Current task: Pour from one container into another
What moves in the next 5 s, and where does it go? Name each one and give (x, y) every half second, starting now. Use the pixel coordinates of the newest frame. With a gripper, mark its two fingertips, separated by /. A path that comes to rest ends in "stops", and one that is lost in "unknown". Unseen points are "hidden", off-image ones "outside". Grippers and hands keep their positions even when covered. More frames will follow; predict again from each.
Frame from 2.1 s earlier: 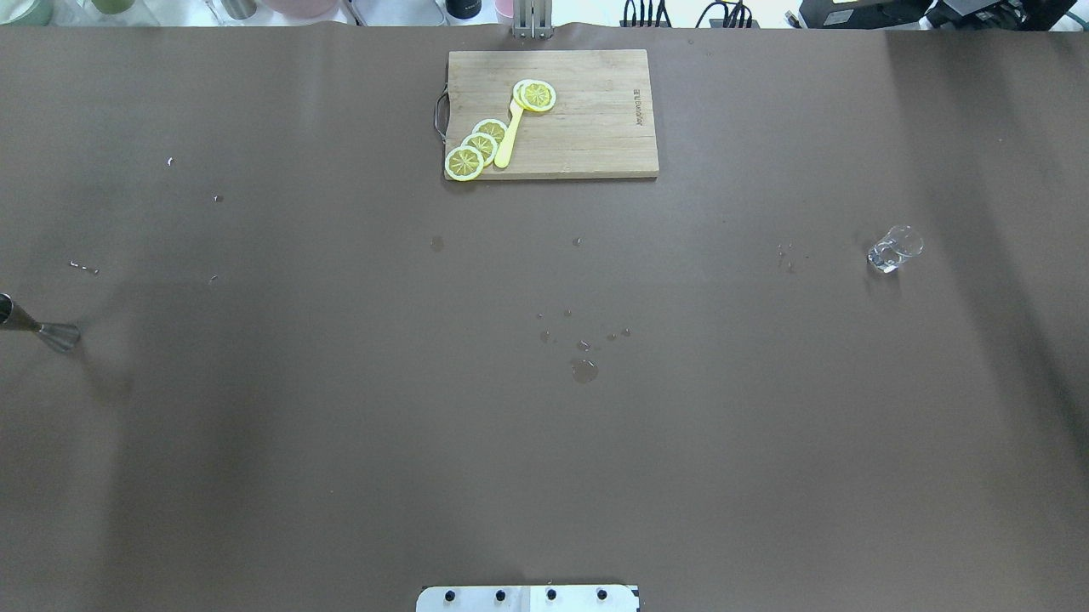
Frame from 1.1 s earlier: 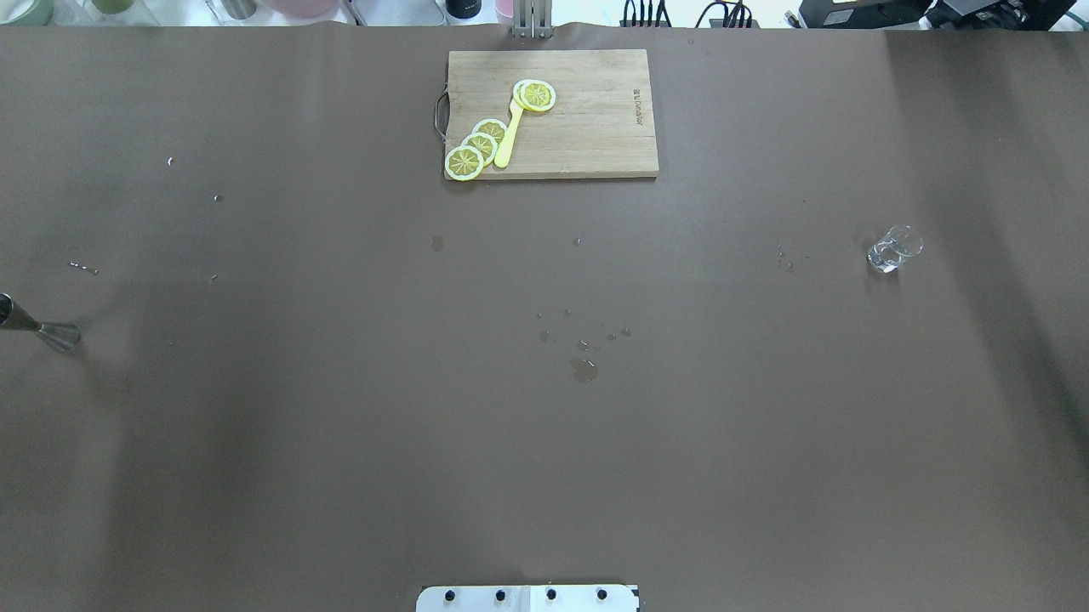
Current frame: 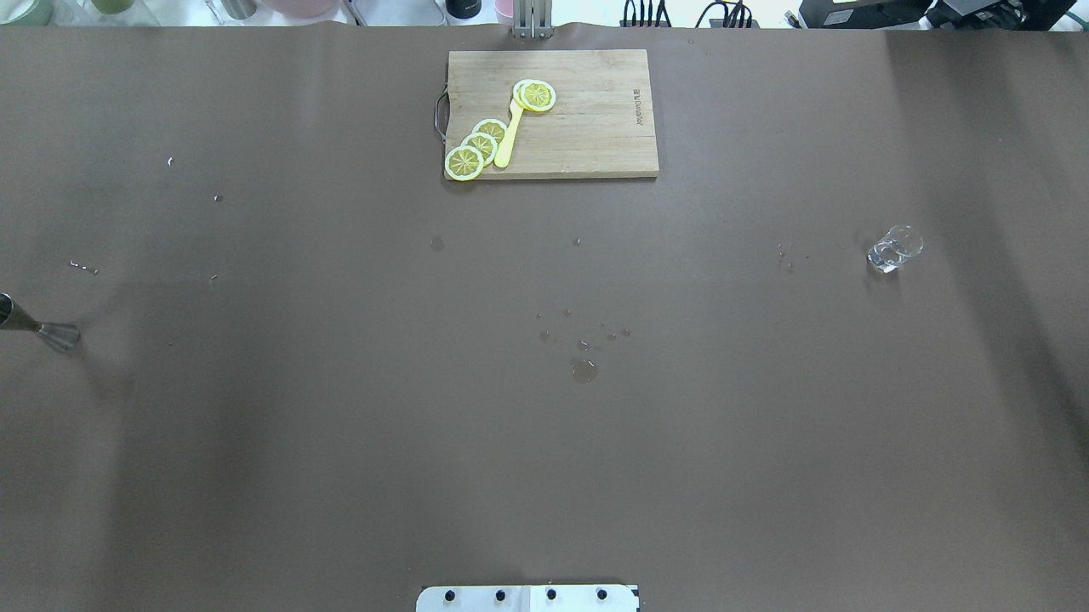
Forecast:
robot's right gripper: outside outside outside outside outside outside outside outside outside (1058, 178)/outside (1013, 202)/(1063, 190)

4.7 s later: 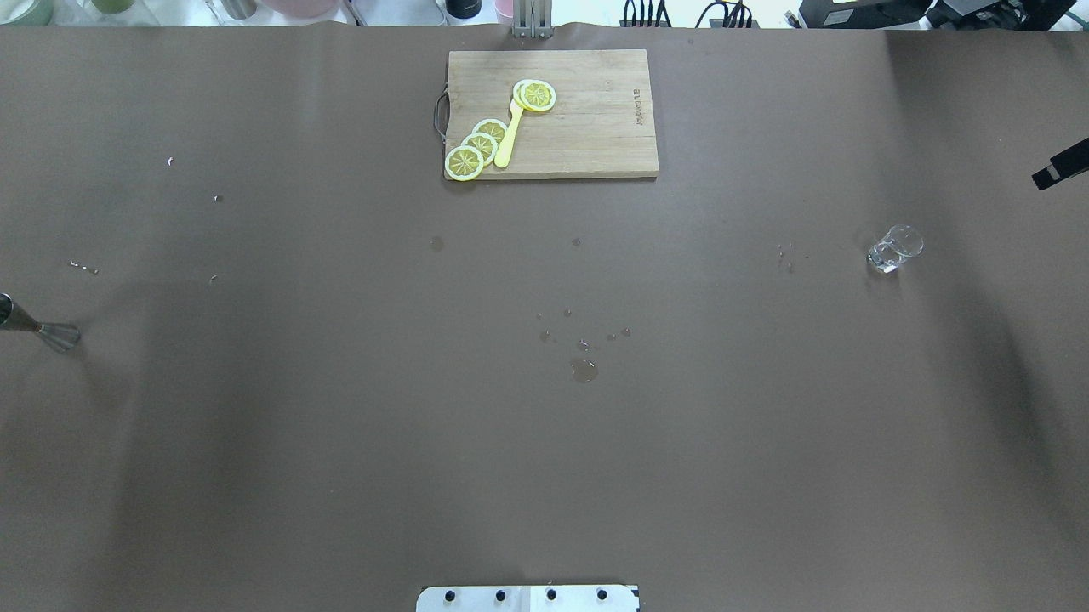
robot's left gripper: outside outside outside outside outside outside outside outside outside (11, 102)/(79, 126) (57, 170)/(125, 189)
robot's right gripper: (1036, 185)/(1087, 167) (1005, 216)/(1050, 208) (988, 257)/(1019, 239) (988, 291)/(1004, 252) (986, 300)/(991, 246) (979, 296)/(984, 240) (968, 286)/(971, 230) (945, 266)/(948, 211) (921, 264)/(922, 210) (906, 269)/(906, 216) (891, 269)/(890, 216)

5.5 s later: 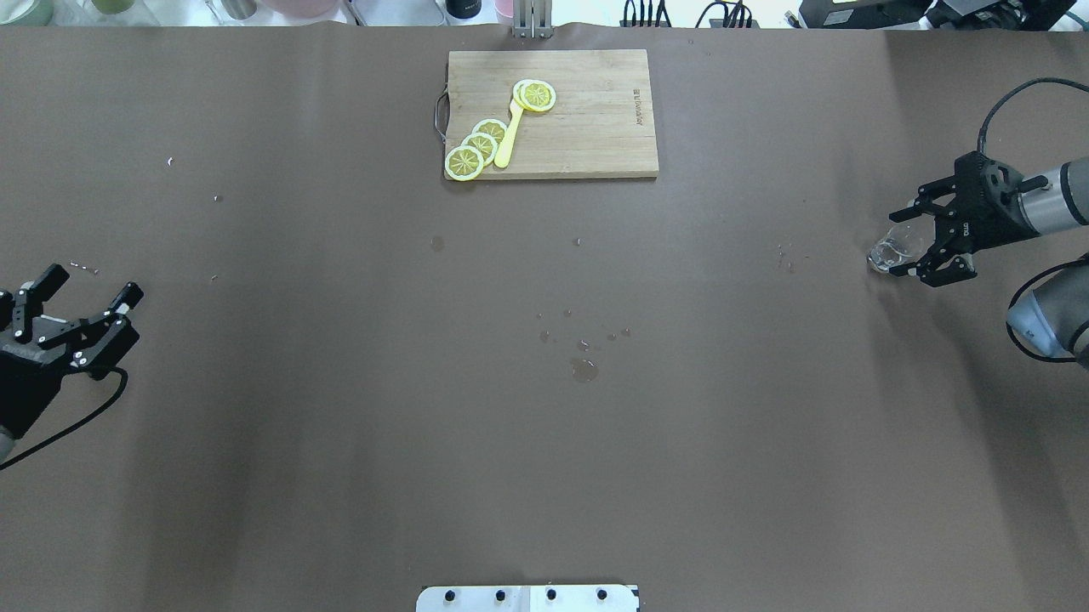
small clear glass cup: (895, 250) (895, 250) (895, 250) (895, 248) (908, 224) (908, 189) (900, 148) (890, 126) (880, 118) stops
robot's left gripper: (65, 266)/(136, 283) (13, 330)/(88, 344) outside/(56, 382) outside/(44, 391) outside/(47, 399) outside/(42, 399) outside/(27, 369) outside/(38, 349) outside/(43, 333) (0, 335)/(58, 330) (2, 330)/(54, 325)
robot's right gripper: (889, 272)/(889, 222) (888, 271)/(888, 228) (883, 269)/(883, 231) (887, 263)/(886, 235) (903, 241)/(903, 213) (898, 207)/(899, 178) (890, 166)/(891, 135) (879, 141)/(880, 110) (869, 139)/(871, 106) stops

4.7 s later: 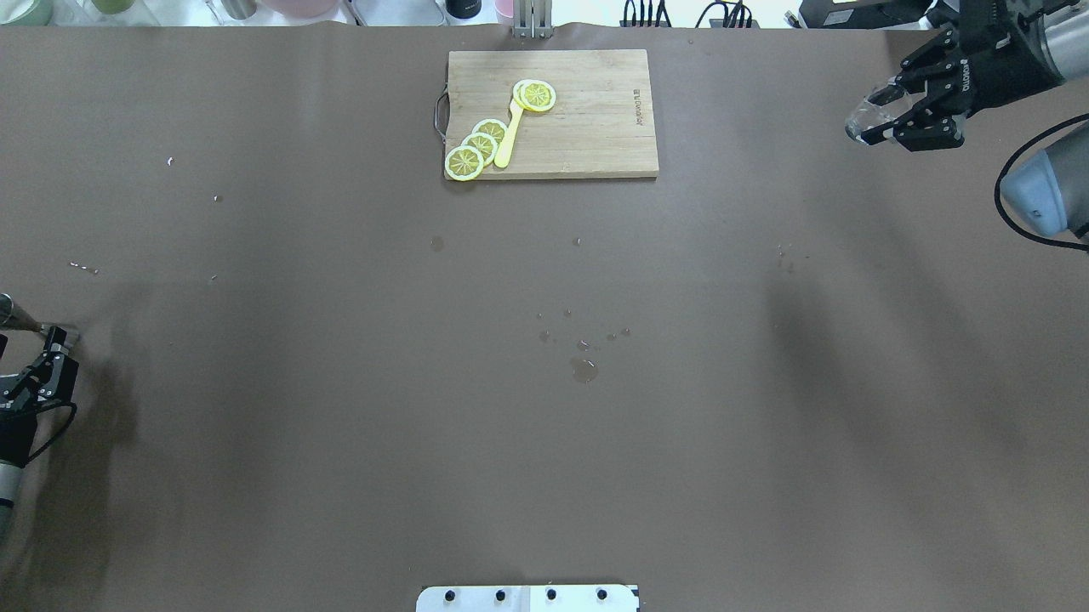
small clear glass cup: (873, 121) (878, 114) (877, 114) (872, 115) (867, 114) (858, 108) (833, 107) (810, 117) (785, 127) (759, 135) (760, 142)
steel double-cone jigger: (34, 323) (34, 323) (34, 323) (33, 323) (31, 323) (33, 313) (60, 305) (128, 297) (208, 267) (290, 234) (359, 175)
robot's left gripper: (3, 334)/(58, 329) (3, 328)/(51, 323) (12, 323)/(45, 320) (13, 322)/(45, 318) (27, 319)/(41, 317) (30, 313)/(45, 311) (68, 302)/(81, 300) (128, 296)/(142, 295) (227, 284)/(242, 284) (297, 238)/(313, 239) (364, 179)/(380, 179)
robot's right gripper: (861, 140)/(864, 108) (865, 134)/(868, 102) (867, 131)/(869, 99) (859, 137)/(862, 104) (856, 135)/(858, 102) (850, 127)/(853, 94) (826, 128)/(829, 93) (805, 137)/(806, 100) (779, 148)/(779, 111) (750, 162)/(749, 123) (751, 169)/(748, 129)

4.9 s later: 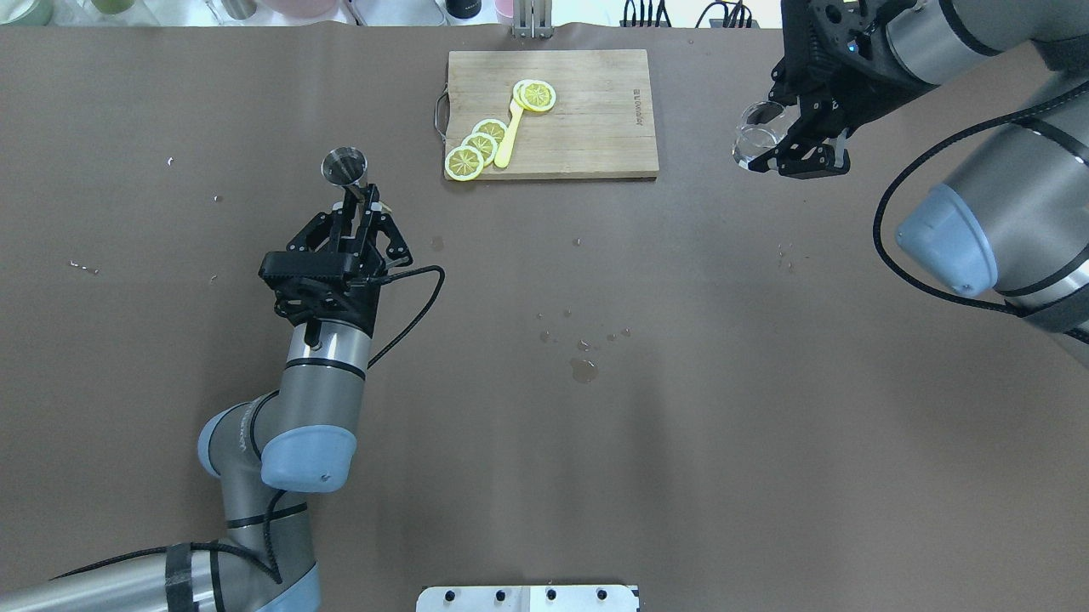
small clear glass cup: (759, 141) (768, 152) (769, 152) (745, 138) (702, 117) (666, 102) (629, 87) (607, 93) (588, 105) hidden hidden
steel double-cone jigger: (352, 182) (419, 115) (462, 127) (495, 136) (514, 139) (524, 145) (533, 151) stops
robot's left gripper: (358, 184)/(374, 185) (423, 124)/(439, 125) (464, 136)/(479, 137) (493, 153)/(508, 154) (509, 150)/(524, 151) (523, 159)/(538, 161) (530, 169)/(544, 170) stops
robot's right gripper: (752, 169)/(748, 129) (759, 183)/(754, 143) (771, 189)/(768, 150) (736, 169)/(733, 129) (694, 154)/(691, 114) (652, 132)/(652, 94) (628, 117)/(629, 80) (615, 136)/(614, 100) (592, 144)/(589, 108) stops

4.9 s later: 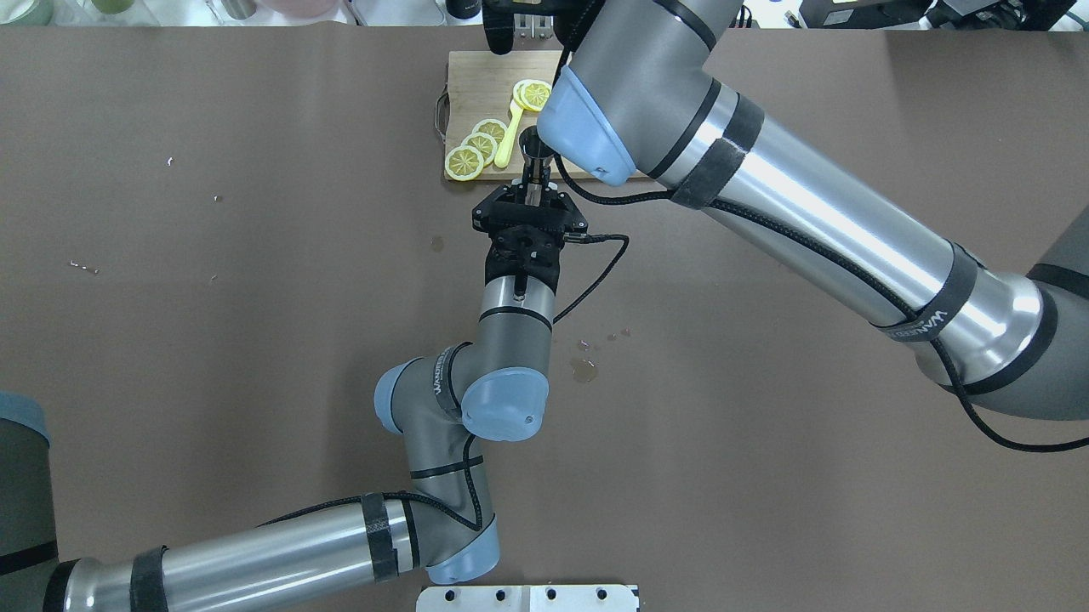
small clear glass cup: hidden hidden hidden hidden hidden hidden (591, 113) (592, 118) (594, 122) (600, 105) (607, 85)
robot's right gripper: (591, 142)/(585, 109) (584, 145)/(579, 113) (599, 152)/(592, 121) (594, 149)/(585, 119) (593, 140)/(584, 112) (592, 139)/(584, 111) (595, 137)/(586, 110) (599, 144)/(589, 118) (600, 146)/(590, 120) (605, 133)/(595, 107) (609, 100)/(601, 72)

